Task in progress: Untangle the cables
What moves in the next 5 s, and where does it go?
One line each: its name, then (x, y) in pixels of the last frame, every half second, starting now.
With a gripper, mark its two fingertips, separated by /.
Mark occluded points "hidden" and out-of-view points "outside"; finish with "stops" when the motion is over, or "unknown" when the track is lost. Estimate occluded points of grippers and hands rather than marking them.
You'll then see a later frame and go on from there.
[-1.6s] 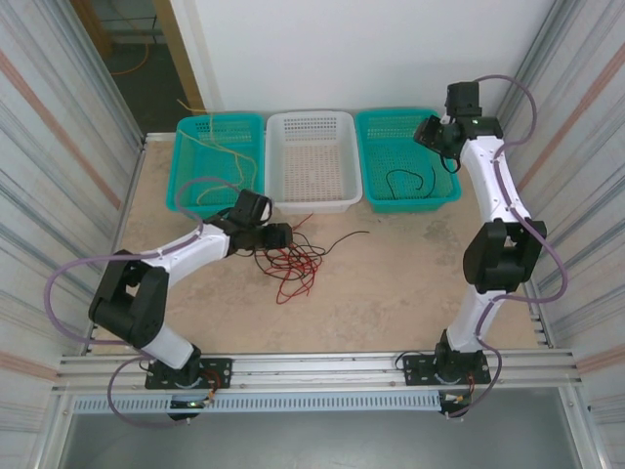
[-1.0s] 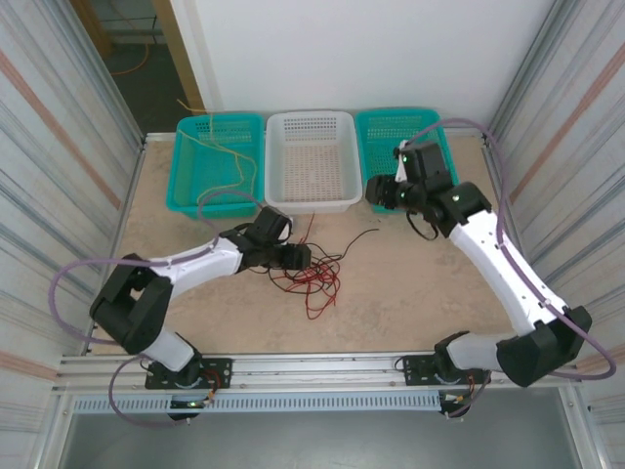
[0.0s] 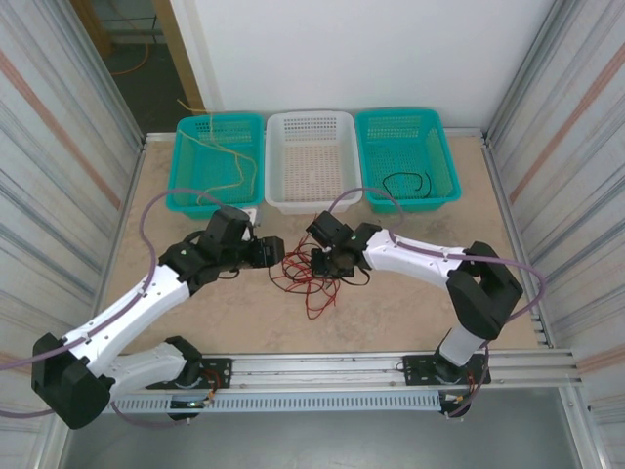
black cable: (306, 270) (307, 260) (308, 250) (309, 232) (311, 200) (287, 194) (286, 201) (290, 205) (299, 202) (309, 197) (333, 190)
robot's left gripper: (263, 250)/(282, 249) (269, 248)/(290, 247) (284, 237)/(304, 237) (299, 220)/(316, 226) (305, 219)/(306, 220) (279, 208)/(279, 209) (282, 206)/(283, 207) (285, 208)/(286, 209) (289, 211)/(289, 212) (289, 209)/(290, 211) (257, 195)/(279, 201)
robot's right gripper: (318, 272)/(320, 272) (315, 249)/(317, 248) (316, 221)/(317, 220) (310, 203)/(311, 202) (327, 184)/(328, 184) (347, 187)/(368, 185) (341, 203)/(367, 192) (322, 191)/(343, 179) (315, 193)/(324, 187) (317, 190)/(317, 190) (388, 134)/(389, 134)

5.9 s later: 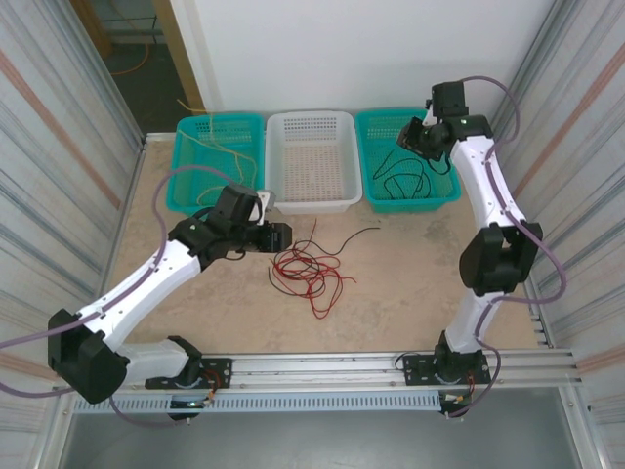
black cable: (298, 266) (298, 266) (298, 266) (298, 266) (298, 262) (298, 245) (296, 230) (296, 226) (300, 215) (296, 207) (292, 202)
robot's left gripper: (273, 236)/(290, 237) (275, 242)/(288, 243) (273, 251)/(285, 251) (273, 251)/(285, 250) (274, 250)/(287, 249) (276, 244)/(288, 244) (267, 234)/(281, 235) (276, 226)/(281, 227) (281, 219)/(282, 219) (282, 184)/(282, 185) (282, 179)/(282, 179)
robot's right gripper: (402, 142)/(410, 146) (341, 228)/(355, 229) (320, 259)/(332, 260) (317, 265)/(321, 265) (314, 256)/(315, 256) (306, 235)/(307, 235) (313, 214)/(314, 214) (310, 212)/(311, 212) (310, 209)/(316, 206) (310, 207)/(332, 198) (303, 210)/(322, 199)

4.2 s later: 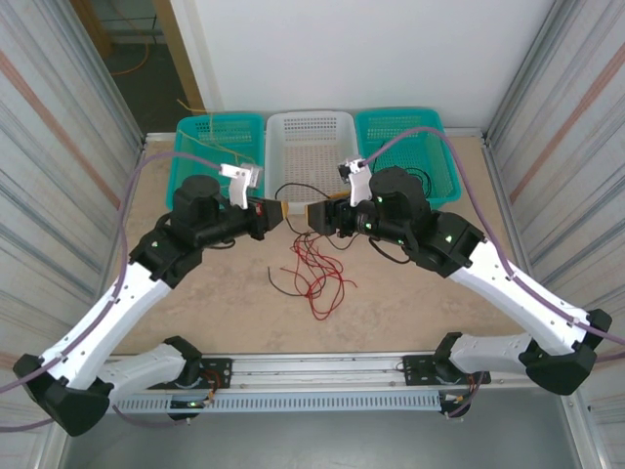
black cable: (302, 211) (293, 205) (294, 201) (306, 189) (324, 171) (398, 141) (412, 169) hidden (409, 180) stops
red cable: (310, 262) (301, 271) (299, 273) (299, 273) (299, 273) (299, 273) (299, 273) (299, 273) (299, 273) (298, 268) (298, 212)
robot's left gripper: (287, 206)/(288, 207) (281, 178)/(281, 179) (282, 179)/(282, 179) (282, 177)/(283, 177) (256, 177)/(274, 176) (251, 215)/(268, 211) (261, 247)/(282, 243) (264, 264)/(283, 261) (269, 278)/(277, 277) (276, 254)/(277, 254) (274, 195)/(275, 195)
robot's right gripper: (308, 208)/(327, 200) (307, 208)/(328, 198) (299, 213)/(316, 202) (293, 215)/(296, 213) (305, 201)/(306, 201) (392, 138)/(393, 139) (400, 152)/(413, 157) (376, 173)/(391, 176) (332, 245)/(347, 244) (316, 232)/(330, 231) (298, 222)/(313, 220)

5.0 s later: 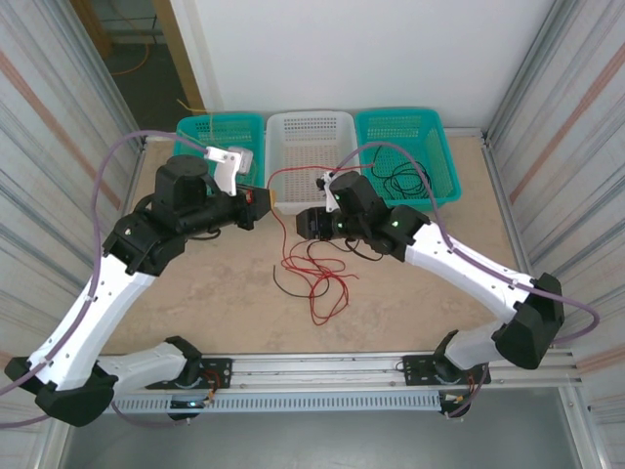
red cable: (298, 212) (299, 201) (299, 190) (300, 184) (300, 184) (300, 203) (321, 188) (316, 181) (306, 177) (303, 170) (303, 170)
robot's left gripper: (274, 195)/(275, 195) (269, 174)/(270, 174) (267, 171)/(267, 171) (271, 168)/(271, 168) (272, 170)/(272, 169) (268, 178)/(273, 176) (291, 208)/(296, 207) (286, 219)/(292, 218) (277, 235)/(287, 233) (280, 247)/(292, 244) (294, 264)/(305, 263)
robot's right gripper: (298, 222)/(313, 220) (298, 212)/(313, 208) (298, 209)/(315, 203) (280, 211)/(296, 204) (289, 208)/(289, 208) (296, 203)/(296, 203) (316, 174)/(316, 174) (315, 119)/(316, 119) (303, 133)/(318, 135) (309, 169)/(326, 168) (343, 241)/(360, 240)

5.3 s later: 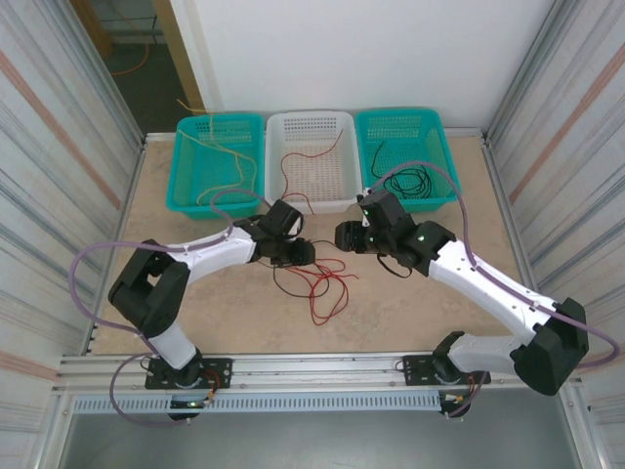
black cable: (321, 262) (321, 262) (321, 259) (306, 248) (308, 269) (286, 249) (294, 250) (302, 251) (310, 252) (309, 254) (306, 249)
red cable: (316, 275) (316, 275) (310, 239) (297, 227) (301, 229) (293, 220) (298, 214) (303, 208) stops
red cable: (327, 288) (327, 288) (308, 276) (293, 267) (329, 284) (308, 261) (315, 261) (322, 260) (329, 261) (326, 263) (321, 268)
robot's left gripper: (302, 261)/(312, 260) (310, 258)/(311, 258) (305, 208)/(305, 208) (299, 200)/(300, 200) (288, 191)/(289, 191) (288, 188)/(288, 189) (278, 201)/(292, 212) (269, 199)/(289, 217) (289, 204)/(290, 205) (277, 194)/(277, 195) (276, 191)/(277, 191)
robot's right gripper: (339, 234)/(356, 235) (338, 230)/(354, 230) (325, 214)/(342, 214) (315, 207)/(333, 203) (306, 210)/(324, 203) (307, 206)/(314, 204) (312, 200)/(313, 200) (320, 180)/(320, 180) (321, 178)/(321, 177) (326, 186)/(344, 185) (313, 229)/(332, 227)

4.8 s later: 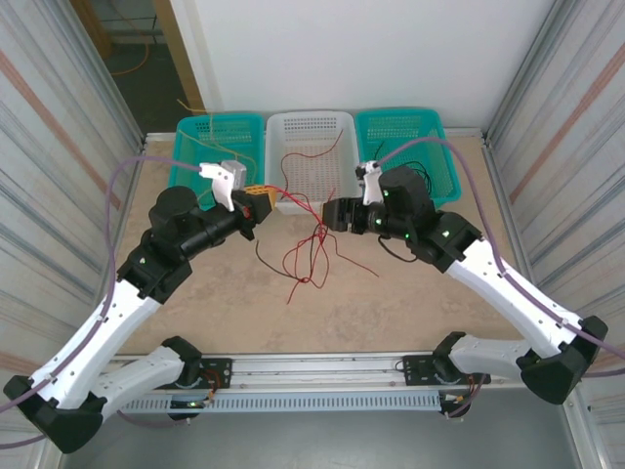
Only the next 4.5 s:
black cable: (302, 252) (311, 244) (323, 252) (297, 247) (288, 255) (299, 251) (302, 241) (303, 247) (310, 256) (317, 265)
red cable: (306, 213) (307, 202) (304, 180) (276, 165) (271, 162) (285, 150) (291, 136) (294, 131) (301, 120) (308, 108)
red cable: (319, 261) (323, 278) (333, 282) (328, 285) (318, 289) (316, 290) (316, 287) (316, 284) (318, 280) (320, 276)
robot's left gripper: (274, 191)/(275, 191) (273, 180)/(273, 180) (246, 155)/(247, 156) (209, 133)/(210, 134) (206, 128)/(207, 128) (238, 116)/(239, 116) (233, 97)/(234, 97) (231, 86)/(232, 87) (230, 81)/(230, 81) (235, 73)/(236, 73)
robot's right gripper: (323, 210)/(342, 208) (315, 246)/(335, 246) (333, 259)/(346, 262) (339, 269)/(355, 272) (328, 255)/(348, 257) (295, 249)/(316, 242) (313, 252)/(318, 252) (320, 260)/(335, 260) (303, 243)/(326, 239) (306, 246)/(308, 245)

